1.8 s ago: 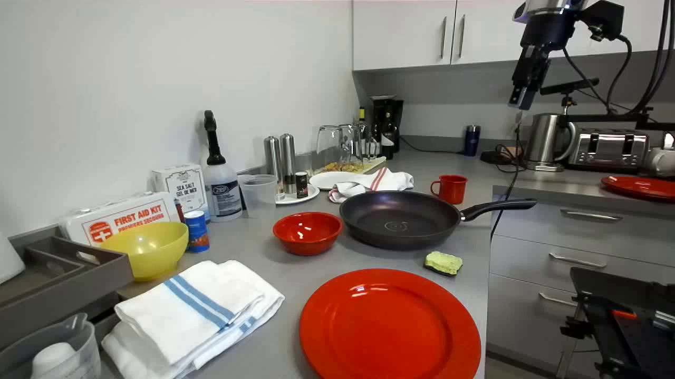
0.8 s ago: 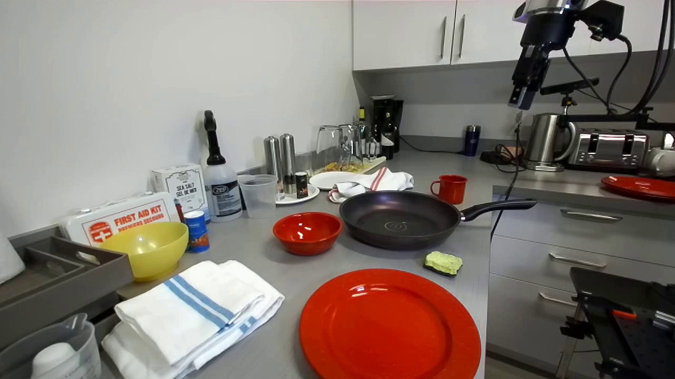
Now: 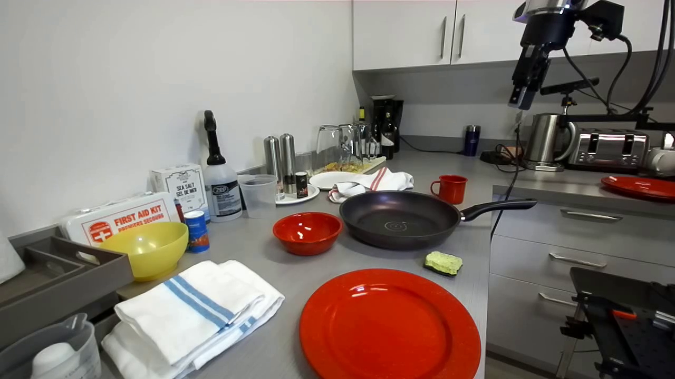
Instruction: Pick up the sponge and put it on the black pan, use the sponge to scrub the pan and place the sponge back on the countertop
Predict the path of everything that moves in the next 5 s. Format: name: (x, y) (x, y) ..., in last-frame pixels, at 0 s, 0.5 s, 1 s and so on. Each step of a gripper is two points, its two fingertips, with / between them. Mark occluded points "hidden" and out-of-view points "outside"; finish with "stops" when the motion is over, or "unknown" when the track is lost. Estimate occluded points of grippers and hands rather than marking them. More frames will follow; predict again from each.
gripper: (523, 109)/(512, 108) (523, 109)/(512, 108) (522, 109)/(512, 107) (516, 110)/(507, 110) (514, 114)/(506, 116) (508, 142)/(493, 145) (503, 160)/(482, 165) (502, 169)/(481, 176) (512, 183)/(491, 192) (516, 199)/(498, 211) (501, 208)/(484, 221)

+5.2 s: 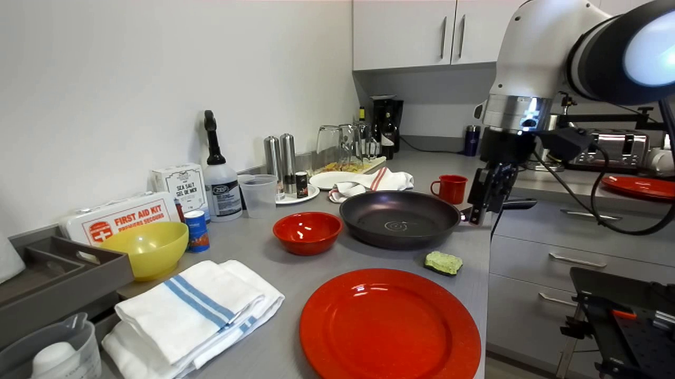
yellow-green sponge: (443, 263) (443, 263) (443, 263) (443, 263) (443, 263) (443, 263) (443, 263) (443, 263) (445, 263) (443, 241) (439, 196)
gripper: (492, 212)/(473, 225) (477, 227)/(456, 241) (470, 237)/(445, 251) (463, 242)/(436, 255) (457, 252)/(431, 265) (457, 262)/(433, 277) (450, 258)/(432, 276) (444, 259)/(432, 271) (441, 260)/(432, 270) (438, 246)/(428, 255) (437, 186)/(426, 190)

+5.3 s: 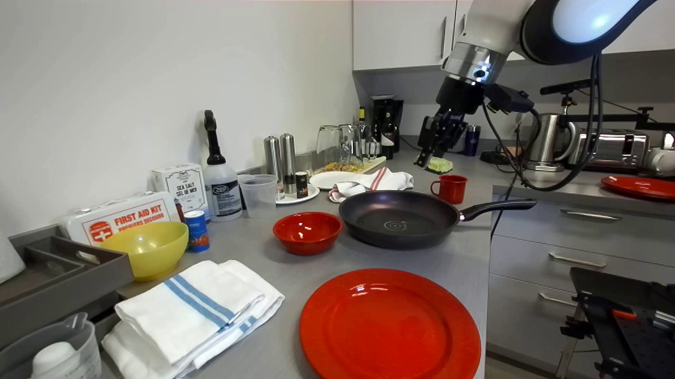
yellow-green sponge: (436, 165) (421, 157) (408, 154) (396, 153) (394, 160) (396, 172) (398, 181) (400, 189) (402, 197) (404, 205) (405, 210)
gripper: (432, 166)/(420, 168) (420, 158)/(407, 159) (409, 149)/(395, 149) (399, 150)/(384, 151) (392, 162)/(377, 163) (397, 171)/(382, 173) (403, 184)/(388, 185) (407, 192)/(392, 194) (410, 208)/(395, 209) stops

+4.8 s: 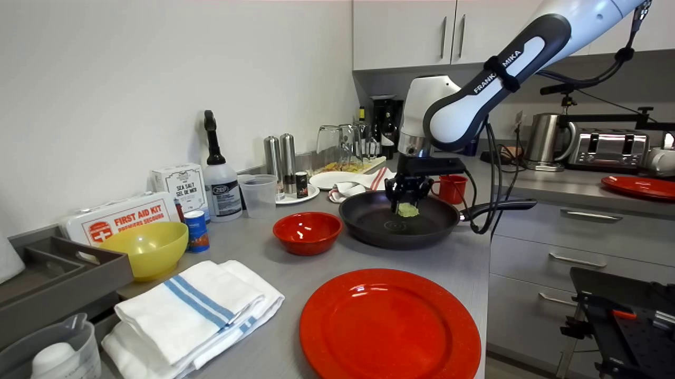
yellow-green sponge: (405, 210) (405, 210) (405, 210) (405, 210) (405, 210) (405, 210) (405, 212) (400, 215) (394, 217) (391, 220) (389, 225)
gripper: (411, 212)/(396, 213) (410, 211)/(395, 213) (410, 211)/(394, 213) (410, 212)/(395, 213) (410, 212)/(395, 213) (410, 212)/(395, 213) (410, 212)/(395, 214) (406, 220)/(391, 222) (400, 219)/(384, 220) (396, 223)/(381, 224) (393, 228)/(378, 230)

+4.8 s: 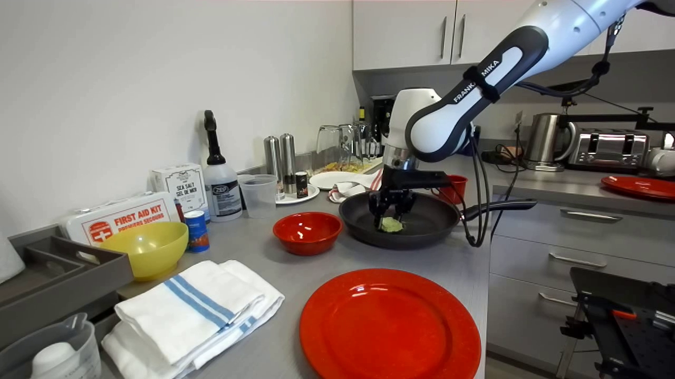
yellow-green sponge: (389, 224) (389, 225) (399, 218) (408, 213) (410, 213) (418, 215) (422, 218) (408, 223) (398, 227) stops
gripper: (394, 227)/(379, 228) (392, 228)/(378, 231) (403, 220)/(389, 223) (412, 214)/(399, 216) (413, 215)/(399, 217) (425, 218)/(410, 220) (428, 220)/(413, 221) (414, 226)/(398, 227) (401, 230)/(386, 232) stops

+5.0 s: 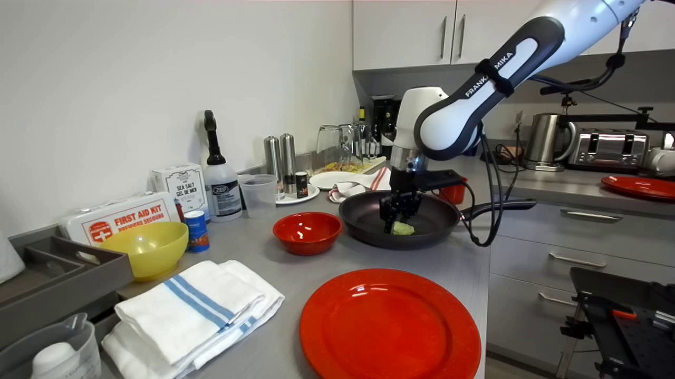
yellow-green sponge: (401, 228) (412, 229) (420, 228) (428, 222) (431, 217) (426, 222) (411, 230) (399, 229) (381, 227) (366, 224) (360, 219)
black frying pan: (406, 219) (406, 219) (406, 219) (406, 219) (406, 219) (406, 219) (406, 219) (406, 219) (405, 219) (398, 217) (391, 213)
gripper: (402, 231)/(389, 235) (413, 232)/(400, 236) (422, 232)/(409, 235) (429, 221)/(418, 227) (432, 215)/(421, 222) (429, 222)/(417, 227) (414, 235)/(400, 237) (402, 233)/(389, 236) (380, 231)/(368, 236) (365, 226)/(353, 232) (359, 218)/(347, 224)

